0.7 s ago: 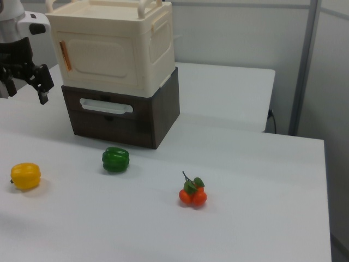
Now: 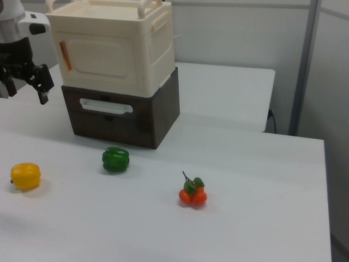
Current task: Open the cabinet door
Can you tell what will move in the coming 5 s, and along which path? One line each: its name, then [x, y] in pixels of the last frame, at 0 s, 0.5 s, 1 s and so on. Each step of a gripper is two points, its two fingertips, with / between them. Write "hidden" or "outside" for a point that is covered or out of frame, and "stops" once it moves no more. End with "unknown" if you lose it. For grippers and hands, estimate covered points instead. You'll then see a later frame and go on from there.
cream cabinet door with orange handle: [98, 60] [98, 60] [98, 60] [98, 60] [98, 60] [98, 60] [98, 60] [98, 61] [97, 62] [97, 64] [101, 70]
gripper: [44, 103]/[15, 96] [59, 82]/[31, 77] [59, 66]/[39, 62] [62, 60]/[45, 57] [67, 55]/[51, 52] [73, 54]/[56, 52] [71, 55]/[60, 54] [67, 55]/[63, 55] [65, 57]/[61, 57] [59, 66]/[55, 65] [61, 85]/[57, 84]

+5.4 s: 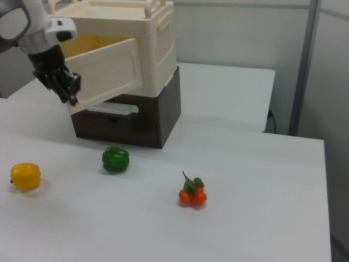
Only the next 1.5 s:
cream cabinet door with orange handle: [104, 74] [111, 77] [118, 80] [124, 82]
gripper: [76, 104]/[67, 102] [82, 117]/[55, 109] [52, 104]/[23, 96] [50, 104]/[22, 96]

